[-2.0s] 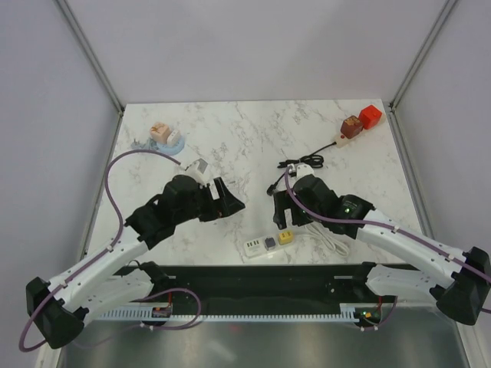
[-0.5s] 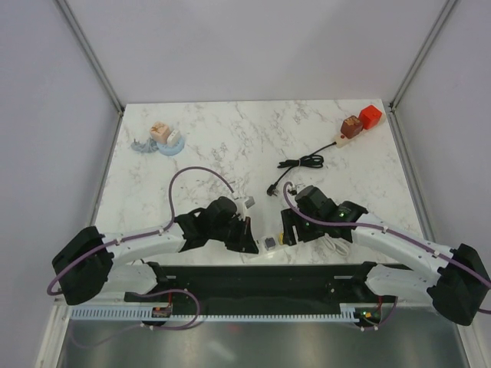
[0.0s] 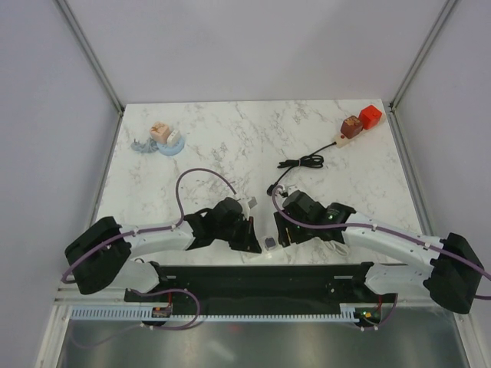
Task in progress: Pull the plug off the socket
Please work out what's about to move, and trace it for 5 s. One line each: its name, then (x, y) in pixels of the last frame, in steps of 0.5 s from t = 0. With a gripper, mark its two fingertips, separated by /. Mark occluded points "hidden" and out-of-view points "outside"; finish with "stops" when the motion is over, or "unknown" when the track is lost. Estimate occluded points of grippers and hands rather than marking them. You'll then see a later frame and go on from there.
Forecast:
yellow plug: (286, 237) hidden hidden hidden hidden (228, 192) (226, 186) (226, 182) stops
robot's left gripper: (261, 250)/(261, 250) (261, 252)/(261, 252) (257, 256)/(257, 256) (247, 240)/(259, 244) (236, 237)/(248, 240) (222, 231)/(234, 233) (221, 233)/(232, 235) (239, 233)/(241, 234) (255, 232)/(255, 232) (253, 238)/(253, 238) (256, 241)/(256, 241)
robot's right gripper: (279, 242)/(295, 236) (277, 240)/(289, 236) (278, 235)/(290, 230) (279, 231)/(291, 227) (263, 202)/(275, 198) (223, 192)/(234, 188) (217, 183)/(238, 177) (261, 205)/(286, 198) (266, 240)/(285, 234) (263, 241)/(277, 237) (262, 237)/(273, 234)

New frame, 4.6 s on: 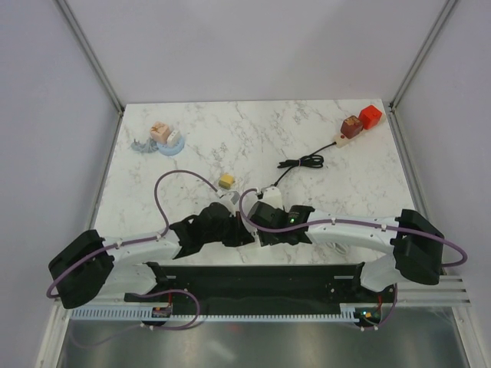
robot's left gripper: (254, 239)/(254, 239) (257, 240)/(257, 240) (262, 237)/(262, 237) (264, 236)/(264, 236) (253, 231)/(255, 231) (228, 221)/(232, 221) (219, 226)/(226, 226) (203, 201)/(215, 198) (182, 140)/(193, 136) (173, 132)/(184, 133) (171, 128)/(182, 130)
robot's right gripper: (262, 238)/(275, 235) (264, 237)/(272, 234) (263, 236)/(272, 234) (262, 221)/(271, 220) (264, 198)/(273, 197) (243, 194)/(250, 192) (228, 194)/(249, 189) (245, 189)/(268, 182) (261, 209)/(283, 201) (257, 214)/(277, 205) (258, 215)/(278, 205)

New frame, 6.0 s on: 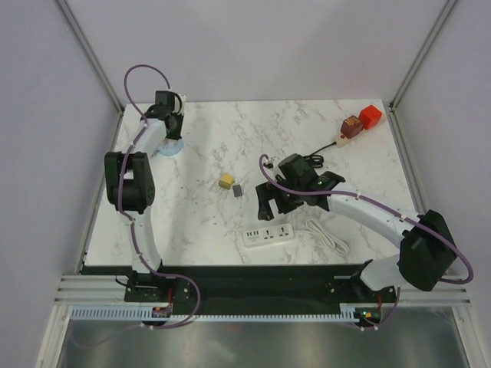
round blue socket: (170, 143) (177, 169) (185, 190) (187, 192) (187, 192) (187, 192) (188, 191) (193, 189) (194, 185) (190, 182) (186, 182)
white plug adapter: (174, 138) (180, 162) hidden (190, 185) (190, 185) hidden hidden hidden hidden hidden hidden
pink cube plug: (160, 133) (166, 159) hidden (176, 182) (176, 182) (176, 182) (177, 182) (181, 181) (183, 179) (180, 178) hidden
robot's left gripper: (173, 137)/(176, 137) (181, 161)/(184, 161) (183, 192)/(201, 191) (171, 178)/(178, 175) (170, 174)/(172, 173) (173, 179)/(174, 179) (176, 178)/(176, 178) (184, 176)/(184, 176) (190, 172)/(190, 172) (190, 192)/(190, 192) (191, 173)/(193, 172)
robot's right gripper: (259, 217)/(279, 208) (254, 219)/(274, 210) (247, 221)/(268, 213) (224, 190)/(248, 188) (188, 182)/(208, 183) (186, 180)/(198, 181) (190, 184)/(195, 184) (195, 181)/(199, 181) (193, 172)/(197, 172) (199, 159)/(204, 159) (240, 162)/(244, 161)

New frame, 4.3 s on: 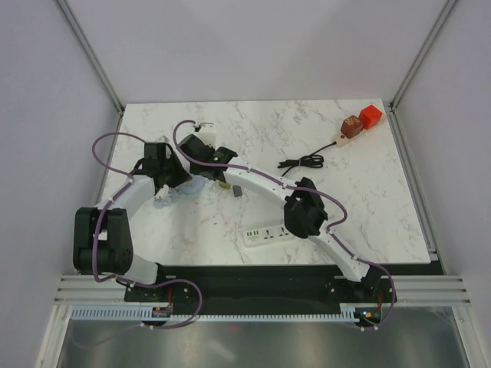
robot's left gripper: (190, 177)/(190, 177) (192, 177)/(192, 177) (182, 174)/(193, 169) (170, 179)/(191, 172) (161, 178)/(183, 172) (159, 176)/(183, 170) (163, 177)/(185, 172) (168, 176)/(182, 172) stops
robot's right gripper: (195, 166)/(199, 166) (229, 147)/(234, 147) (244, 172)/(248, 171) (237, 181)/(258, 175) (223, 175)/(245, 168) (210, 182)/(229, 177) (201, 181)/(219, 177) (191, 174)/(209, 172) (191, 176)/(208, 176) (193, 174)/(208, 176) (187, 174)/(199, 177)

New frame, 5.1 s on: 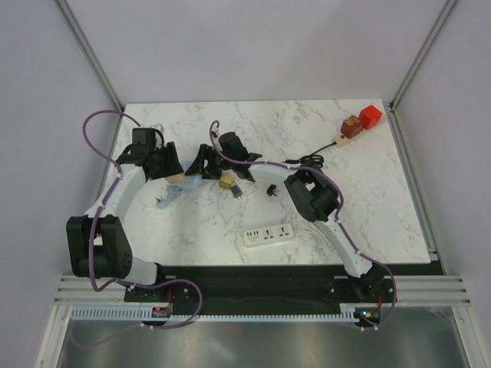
round blue socket: (188, 178) (185, 177) (176, 177) (174, 182) (175, 183) (177, 184) (177, 183) (180, 183) hidden hidden hidden
pink cube plug: (175, 176) (172, 176) (163, 177) (162, 180) (162, 177) (164, 168) (164, 160) (193, 180) (214, 198) (216, 202) (216, 202)
robot's left gripper: (167, 173)/(182, 170) (165, 174)/(180, 170) (155, 175)/(170, 171) (153, 179)/(168, 174) (152, 180)/(166, 174) (156, 163)/(169, 157) (152, 164)/(166, 157) (185, 180)/(199, 176) (208, 198)/(222, 196) (207, 200)/(222, 197) (204, 198)/(226, 195)
robot's right gripper: (187, 175)/(197, 178) (186, 174)/(192, 176) (175, 174)/(183, 176) (174, 179)/(181, 181) (175, 180)/(183, 182) (179, 177)/(186, 181) (175, 175)/(191, 178) (212, 147)/(233, 150) (275, 154)/(300, 156) (293, 168)/(319, 169) (297, 171)/(323, 172)

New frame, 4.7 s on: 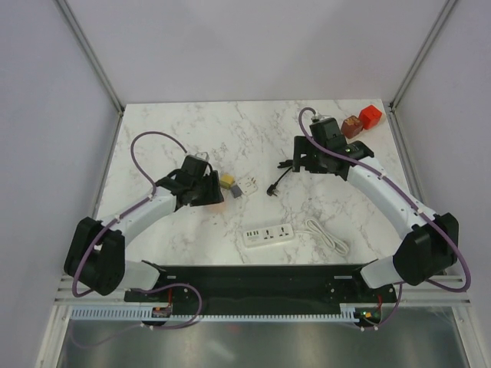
pink cube plug: (216, 202) (216, 202) (198, 204) (195, 204) (195, 204) (195, 204) (195, 204) (195, 204) (195, 204) (195, 204) hidden
beige power strip with black cord: (359, 130) (359, 130) (359, 130) (359, 130) (359, 130) (359, 130) (347, 136) (333, 143) (329, 145) stops
brown cube plug: (351, 127) (351, 127) (351, 127) hidden hidden hidden hidden hidden (319, 143) stops
red cube plug: (370, 117) (370, 117) (370, 117) (370, 117) (370, 117) (370, 117) (358, 123) (343, 130) (338, 133) stops
robot's left gripper: (207, 201)/(222, 198) (204, 193)/(227, 190) (209, 182)/(232, 179) (215, 189)/(234, 191) (218, 194)/(234, 197) (215, 198)/(230, 202) (214, 199)/(229, 203) (218, 195)/(234, 197) (251, 167)/(259, 167) (301, 145)/(301, 145) (306, 152)/(306, 152)
robot's right gripper: (294, 167)/(320, 168) (297, 172)/(323, 173) (309, 169)/(335, 172) (326, 145)/(348, 153) (325, 140)/(338, 151) (328, 147)/(329, 148) (320, 152)/(320, 152) (293, 163)/(296, 165) (310, 136)/(333, 146) (320, 123)/(342, 134) (309, 132)/(332, 142)

